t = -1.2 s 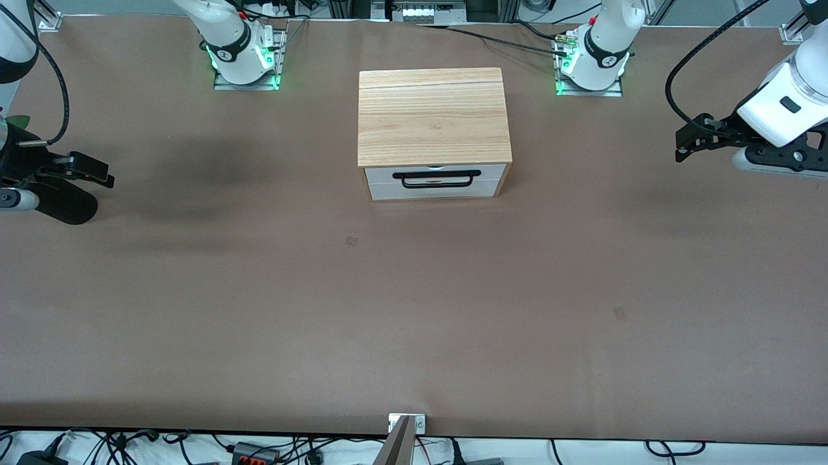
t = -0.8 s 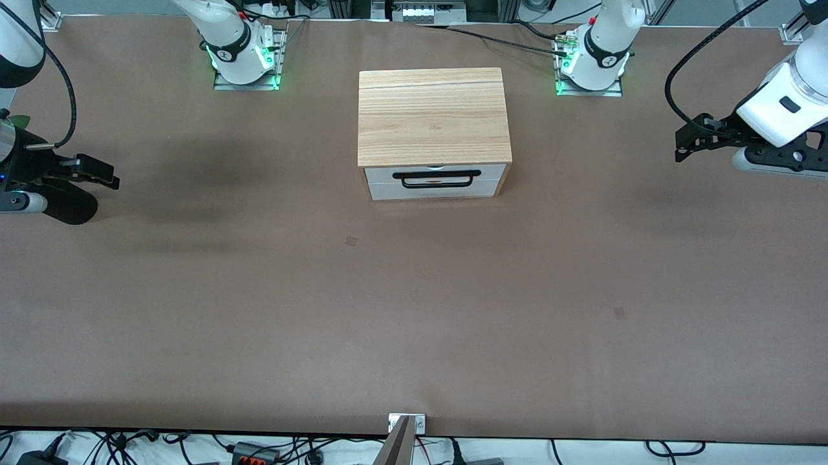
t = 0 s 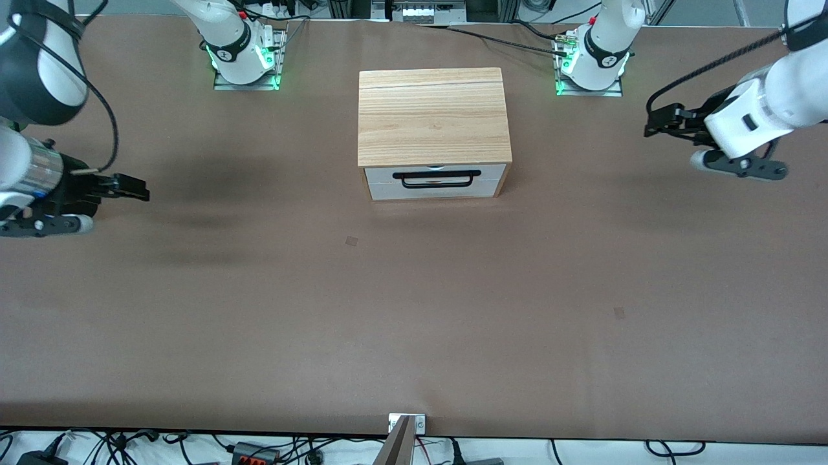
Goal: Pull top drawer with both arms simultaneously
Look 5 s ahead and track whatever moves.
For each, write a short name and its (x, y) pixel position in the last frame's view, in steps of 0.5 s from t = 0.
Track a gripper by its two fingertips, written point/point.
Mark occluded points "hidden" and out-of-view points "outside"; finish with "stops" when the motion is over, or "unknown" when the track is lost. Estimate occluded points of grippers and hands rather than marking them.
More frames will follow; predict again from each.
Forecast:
robot's left gripper: (647, 132)/(692, 140) (607, 140)/(632, 159) (583, 179)/(584, 198) (539, 201)/(534, 218) (504, 192)/(500, 206) (482, 188)/(481, 200) (474, 183)/(474, 189) (471, 180)/(471, 186) stops
robot's right gripper: (101, 198)/(145, 196) (145, 210)/(186, 205) (246, 227)/(270, 223) (317, 218)/(331, 205) (366, 206)/(378, 190) (389, 206)/(396, 189) (401, 193)/(405, 179) (407, 193)/(410, 184) (409, 187)/(411, 183) stops

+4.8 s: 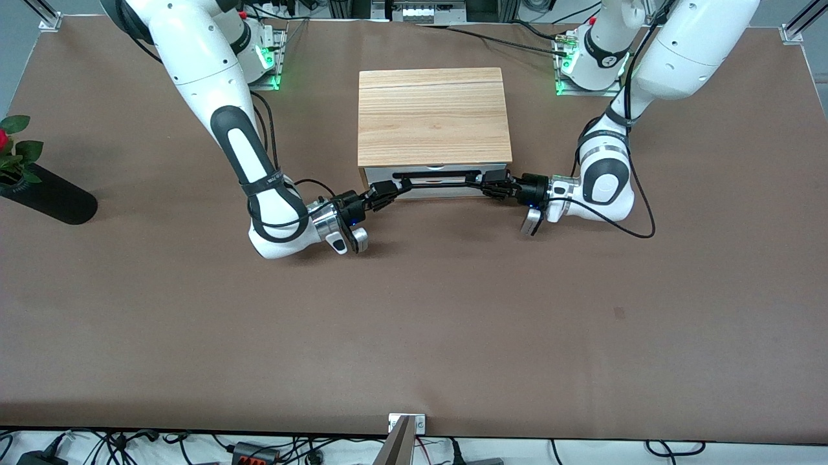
white-fronted wooden drawer with black handle: (435, 139) (435, 150) (437, 171) (438, 183) stops
robot's left gripper: (465, 179)/(465, 182) (466, 186)/(466, 189) (470, 208)/(470, 211) (473, 222)/(472, 224) (473, 219)/(472, 229) (473, 216)/(471, 228) (478, 228)/(476, 238) (506, 238)/(521, 249) (546, 237)/(577, 252) (614, 209)/(658, 219) (703, 189)/(758, 191)
robot's right gripper: (410, 185)/(410, 182) (411, 193)/(412, 190) (413, 216)/(414, 214) (415, 232)/(416, 229) (416, 240)/(417, 235) (408, 255)/(410, 247) (376, 274)/(380, 276) (326, 282)/(338, 291) (257, 283)/(277, 295) (158, 262)/(185, 279) (76, 243)/(107, 262)

